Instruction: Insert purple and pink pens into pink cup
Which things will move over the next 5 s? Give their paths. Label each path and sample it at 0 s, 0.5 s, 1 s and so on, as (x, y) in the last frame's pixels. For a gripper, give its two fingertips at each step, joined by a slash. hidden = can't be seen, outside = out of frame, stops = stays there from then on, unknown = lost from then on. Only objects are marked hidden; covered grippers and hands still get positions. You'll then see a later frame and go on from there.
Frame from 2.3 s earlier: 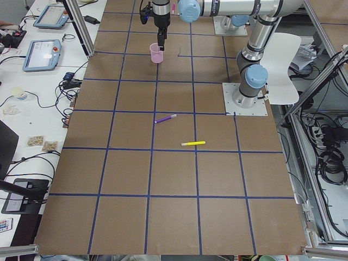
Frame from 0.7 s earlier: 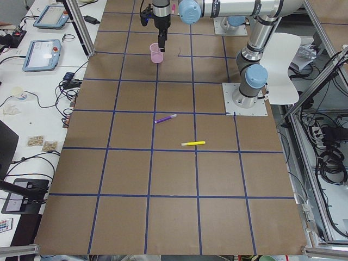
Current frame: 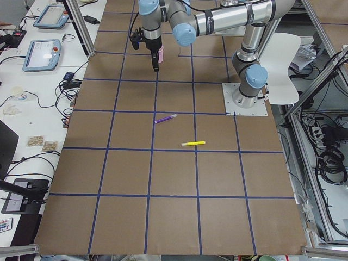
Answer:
purple pen: (165, 119) (165, 119) (165, 119) (165, 119) (165, 119) (165, 119) (165, 119) (165, 119) (165, 119) (163, 116) (161, 113)
pink pen: hidden hidden hidden (173, 9) (173, 9) (173, 9) (173, 9) (173, 9) (172, 8) (168, 9) (163, 10)
robot's left gripper: (157, 71)/(157, 59) (156, 91)/(153, 79) (158, 108)/(154, 96) (156, 115)/(152, 103) (157, 122)/(152, 109) (157, 125)/(153, 115) (157, 126)/(154, 118) (157, 125)/(154, 119) (157, 125)/(155, 119) (157, 125)/(155, 120) (155, 122)/(154, 120)
robot's right gripper: outside outside outside outside (176, 4)/(167, 4) (176, 8)/(168, 7) (177, 9)/(168, 8) (175, 10)/(170, 10) (173, 10)/(171, 10) (171, 5)/(169, 5) (163, 1)/(162, 1)

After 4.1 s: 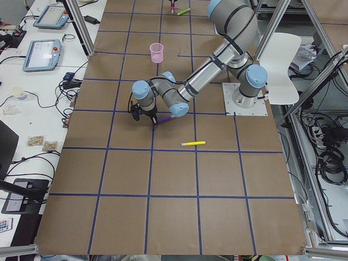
purple pen: (165, 119) (163, 115) (160, 112) (158, 108) (156, 100) (155, 92) (154, 88) (154, 88) (154, 88) (150, 79) (146, 67)
pink pen: (172, 8) (167, 9) (161, 10) (156, 11) (155, 19) (154, 27) hidden hidden hidden hidden hidden
robot's left gripper: (157, 125)/(155, 119) (157, 124)/(156, 121) (154, 121)/(153, 119) (147, 113)/(147, 111) (143, 98)/(142, 96) (142, 93)/(141, 90) (143, 92)/(142, 90) (143, 92)/(142, 90) (143, 92)/(142, 90) (143, 91)/(142, 89) (136, 75)/(135, 73)
robot's right gripper: (173, 9)/(171, 9) (169, 4)/(167, 3) (162, 2)/(160, 2) (157, 10)/(155, 10) (154, 18)/(152, 18) (154, 26)/(151, 25) (157, 33)/(154, 33) (157, 40)/(154, 40) (158, 44)/(153, 43) (159, 36)/(146, 34) (157, 18)/(144, 15)

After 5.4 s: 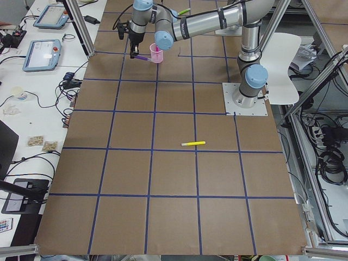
purple pen: (142, 58) (146, 49) (149, 44) (151, 44) (153, 46) (154, 47) (154, 48) (155, 51) stops
robot's left gripper: (132, 59)/(132, 57) (136, 44)/(136, 42) (140, 43)/(139, 41) (140, 43)/(139, 41) (142, 46)/(142, 44) (144, 46)/(143, 45) (145, 47)/(145, 46) (146, 48)/(145, 44) (146, 49)/(144, 40) (142, 48)/(142, 38) (145, 52)/(146, 41)
robot's right gripper: (161, 3)/outside outside outside outside stops

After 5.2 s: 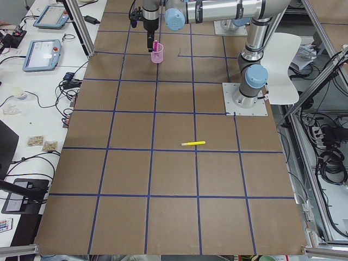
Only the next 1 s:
robot's left gripper: (151, 53)/(152, 42) (159, 50)/(160, 39) (164, 50)/(165, 39)

